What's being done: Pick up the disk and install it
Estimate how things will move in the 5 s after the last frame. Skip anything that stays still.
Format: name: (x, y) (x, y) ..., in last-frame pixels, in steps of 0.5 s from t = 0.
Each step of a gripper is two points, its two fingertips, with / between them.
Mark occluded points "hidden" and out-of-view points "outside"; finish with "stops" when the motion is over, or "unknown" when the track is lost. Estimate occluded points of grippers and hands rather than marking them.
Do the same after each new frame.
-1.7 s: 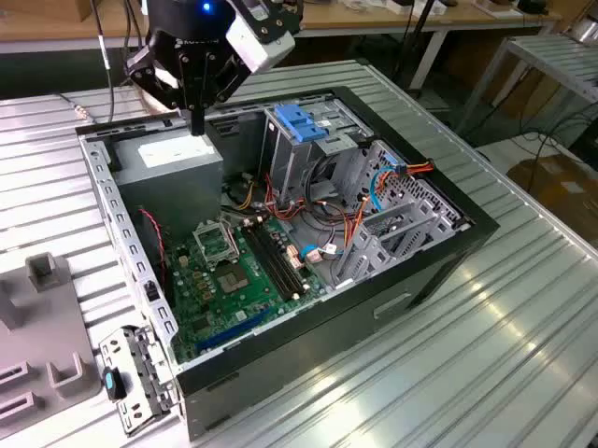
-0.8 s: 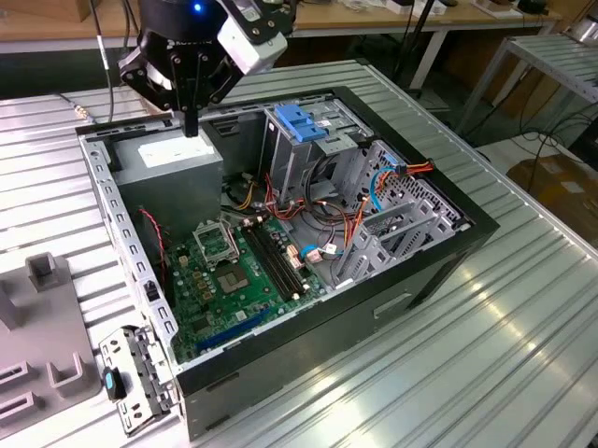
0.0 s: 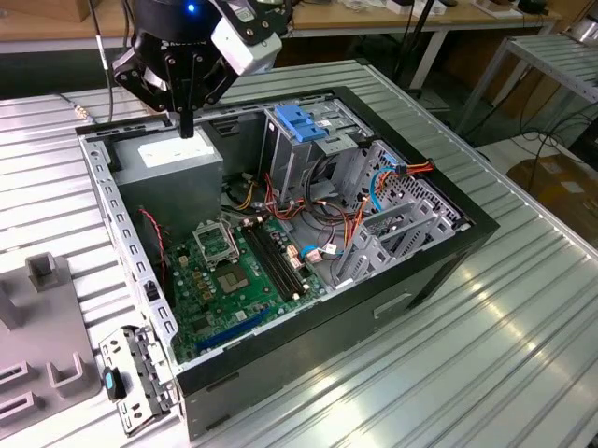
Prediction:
gripper: (190, 137)/(189, 137) (185, 138)/(185, 138) (181, 139)/(180, 139) (178, 140)/(177, 140) (175, 141)/(175, 141) (173, 142)/(172, 142) (170, 142)/(169, 142) (167, 143)/(167, 143) (164, 144)/(164, 144) (161, 144)/(161, 145) (158, 145)/(158, 145)

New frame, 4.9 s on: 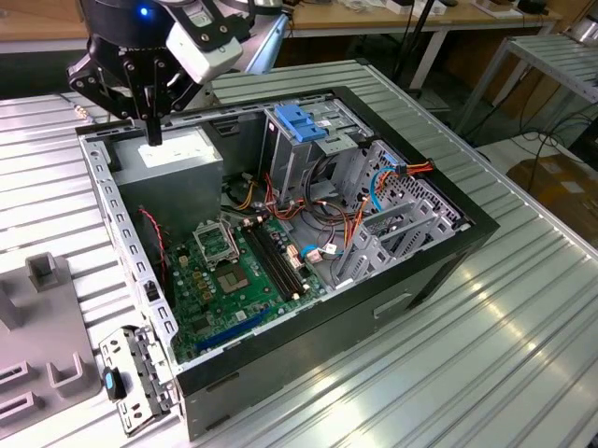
gripper: (159, 145)/(158, 145) (156, 146)/(155, 146) (153, 147)/(153, 147) (150, 147)/(149, 148) (146, 149)/(145, 149) (143, 149)/(142, 149) (138, 151)/(137, 151) (126, 153)/(125, 153) (119, 155)/(119, 155) (113, 156)/(112, 156) (105, 158)/(104, 158)

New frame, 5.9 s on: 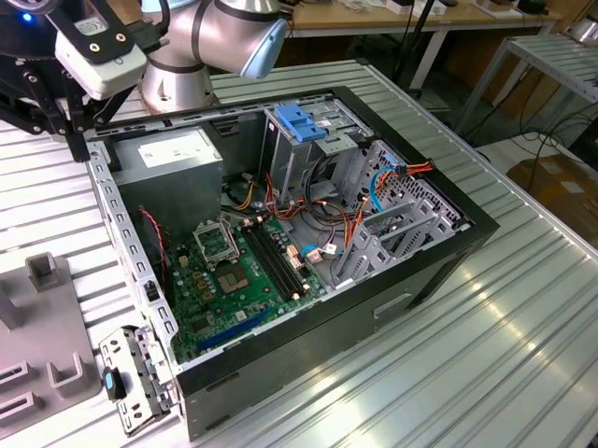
gripper: (89, 162)/(89, 162) (80, 164)/(79, 164) (72, 166)/(71, 166) (65, 167)/(64, 167) (57, 169)/(56, 169) (48, 171)/(47, 172) (32, 175)/(31, 175) (18, 175)/(18, 175) (5, 175)/(4, 175) outside outside

